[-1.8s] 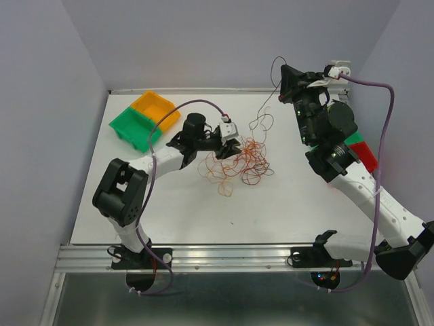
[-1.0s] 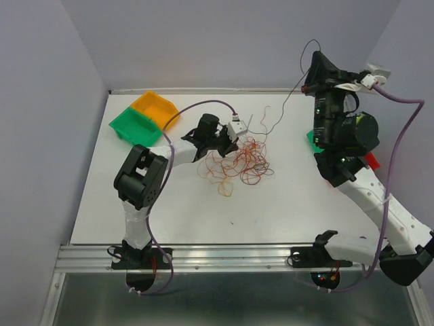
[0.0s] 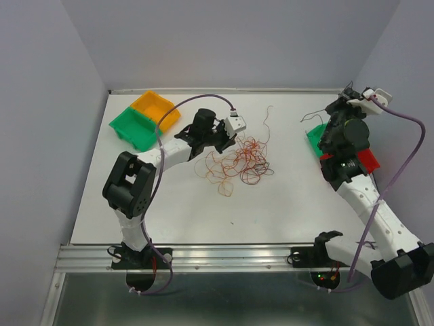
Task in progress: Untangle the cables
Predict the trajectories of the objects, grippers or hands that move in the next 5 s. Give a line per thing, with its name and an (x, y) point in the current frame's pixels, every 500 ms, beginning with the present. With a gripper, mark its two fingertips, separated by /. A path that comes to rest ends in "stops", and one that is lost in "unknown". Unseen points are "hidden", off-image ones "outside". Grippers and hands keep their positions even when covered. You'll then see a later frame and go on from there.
black cable: (325, 110) (330, 125) (340, 125) (332, 137) (329, 141) stops
yellow cable: (220, 157) (220, 157) (220, 157) (220, 157) (220, 157) (220, 157) (219, 151) (217, 144) (199, 116) (180, 88) (133, 73)
robot's left gripper: (235, 142)/(235, 143) (236, 144)/(236, 144) (236, 145)/(236, 145) (237, 145)/(237, 146) (236, 146)/(236, 146) (236, 146)/(236, 147) (235, 148)/(235, 148) (225, 124)/(225, 124) (200, 90)/(200, 90) (184, 65)/(184, 65) (131, 55)/(131, 55)
robot's right gripper: (350, 87)/(350, 87) (356, 99)/(356, 99) (356, 105)/(356, 105) (352, 119)/(352, 119) (341, 136)/(341, 136) (345, 127)/(349, 134) (297, 118)/(307, 122) (255, 135)/(265, 133) (217, 164)/(223, 153) (204, 156)/(211, 142) (204, 151)/(211, 137)

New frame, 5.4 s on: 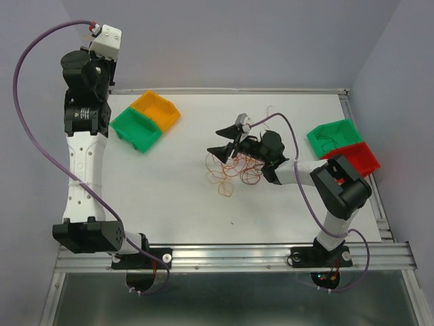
yellow cable: (95, 61) (103, 89) (113, 108) (121, 113) (122, 116) (123, 119) (126, 122) (129, 124) (132, 126) stops
robot's left gripper: (102, 57)/(102, 57) (97, 55)/(97, 55) (102, 52)/(102, 52) (110, 65)/(110, 65) (111, 83)/(111, 83) (112, 83)/(112, 83) (103, 67)/(103, 67) (114, 89)/(114, 89) (121, 101)/(121, 101) (128, 120)/(128, 120) (131, 122)/(131, 122)
robot's right gripper: (207, 148)/(215, 133) (209, 150)/(218, 135) (211, 151)/(220, 136) (213, 153)/(221, 137) (204, 151)/(210, 138) (179, 146)/(182, 135) (182, 152)/(185, 142) (186, 156)/(189, 145) (189, 159)/(192, 148) (190, 160)/(194, 150) (191, 161)/(194, 151)

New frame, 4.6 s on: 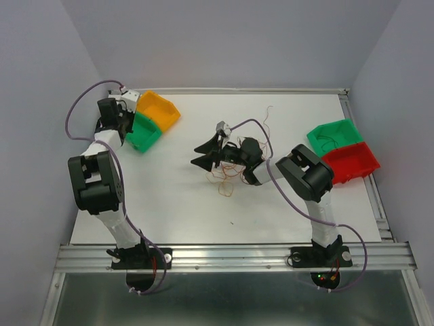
robot's left gripper: (129, 121)/(129, 121) (132, 123)/(132, 123) (131, 127)/(136, 131) (121, 100)/(130, 108) (121, 106)/(129, 113) (127, 136)/(131, 142) (129, 131)/(132, 134) (129, 123)/(134, 128) (165, 109)/(172, 119) (198, 145)/(204, 153) (205, 144)/(210, 152)
robot's right gripper: (190, 160)/(194, 150) (191, 162)/(194, 152) (192, 162)/(195, 152) (192, 162)/(195, 153) (192, 163)/(195, 154) (194, 167)/(197, 157) (196, 168)/(199, 158) (204, 155)/(211, 147) (218, 156)/(228, 151) (230, 170)/(240, 164) (231, 169)/(242, 163)

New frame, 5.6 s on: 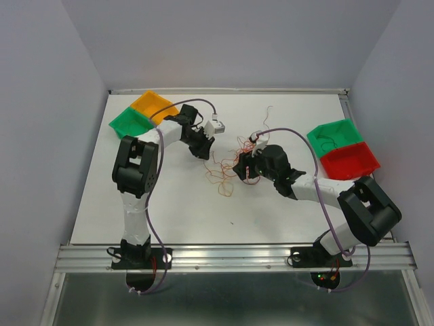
red cable: (227, 162) (219, 145) (208, 125) (199, 107) (209, 95) (218, 111) (219, 114) (217, 114) (218, 117) (218, 123) (219, 123)
tangle of thin cables: (241, 164) (241, 164) (241, 165) (235, 167) (225, 164) (218, 170) (232, 168) (223, 168) (222, 165) (222, 162) (218, 160)
robot's left gripper: (209, 158)/(209, 159) (206, 140)/(206, 140) (193, 94)/(193, 94) (180, 58)/(180, 58) (176, 60)/(176, 60) (204, 104)/(204, 104) (216, 114)/(216, 114) (224, 115)/(226, 120) (226, 114)/(228, 120) (226, 117)/(226, 117) (219, 107)/(219, 107)
robot's right gripper: (232, 169)/(243, 163) (226, 170)/(236, 162) (213, 154)/(224, 143) (212, 145)/(213, 143) (207, 127)/(207, 127) (211, 94)/(211, 94) (208, 90)/(208, 90) (203, 92)/(203, 92) (201, 91)/(201, 91) (204, 101)/(212, 88) (223, 132)/(233, 121)

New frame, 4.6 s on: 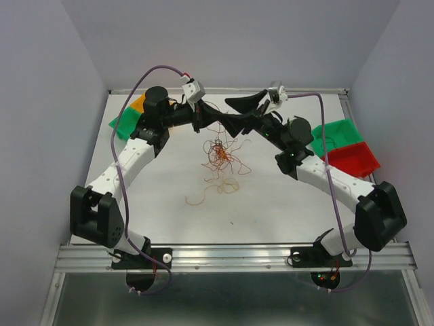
red cable: (218, 124) (218, 123) (217, 120) (216, 118) (211, 108) (196, 77) (182, 76) (166, 92) (154, 105) (153, 111) (156, 113)
tangle of thin cables: (222, 162) (218, 159) (216, 159) (215, 159) (212, 174) (207, 177) stops
robot's left gripper: (223, 115)/(223, 115) (218, 105)/(218, 105) (217, 106)/(217, 106) (219, 108)/(219, 108) (217, 95)/(217, 95) (201, 44)/(201, 44) (174, 53)/(174, 53) (154, 79)/(154, 79) (147, 78)/(147, 78) (146, 94)/(146, 94) (162, 111)/(162, 111)
robot's right gripper: (216, 112)/(225, 99) (220, 138)/(228, 128) (213, 146)/(219, 136) (208, 133)/(213, 124) (204, 136)/(207, 129) (207, 153)/(212, 145) (215, 158)/(221, 151) (219, 159)/(224, 152) (220, 158)/(226, 151) (221, 159)/(227, 152) (222, 161)/(228, 154)

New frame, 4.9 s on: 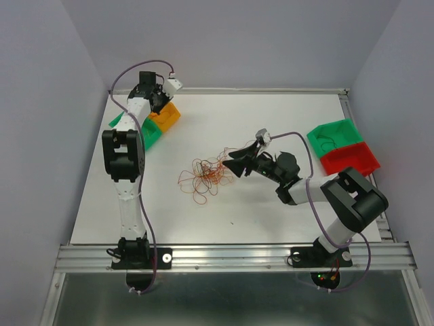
tangle of thin cables: (207, 177) (207, 177) (207, 177) (207, 177) (207, 177) (207, 177) (207, 177) (207, 177) (207, 177) (207, 173) (208, 167)
robot's left gripper: (160, 108)/(160, 108) (158, 117)/(158, 117) (160, 118)/(161, 120) (158, 114)/(164, 119) (147, 96)/(155, 102) (166, 111)/(169, 114) (157, 121)/(160, 123) (153, 86)/(160, 92) (174, 113)/(180, 120) (181, 126)/(187, 133) (192, 132)/(197, 142)
robot's right gripper: (222, 161)/(228, 154) (223, 161)/(228, 154) (223, 162)/(229, 155) (223, 162)/(228, 155) (223, 162)/(229, 155) (219, 164)/(226, 157) (207, 169)/(214, 162) (207, 172)/(214, 163) (210, 177)/(214, 168) (205, 157)/(205, 157) (204, 119)/(204, 119)

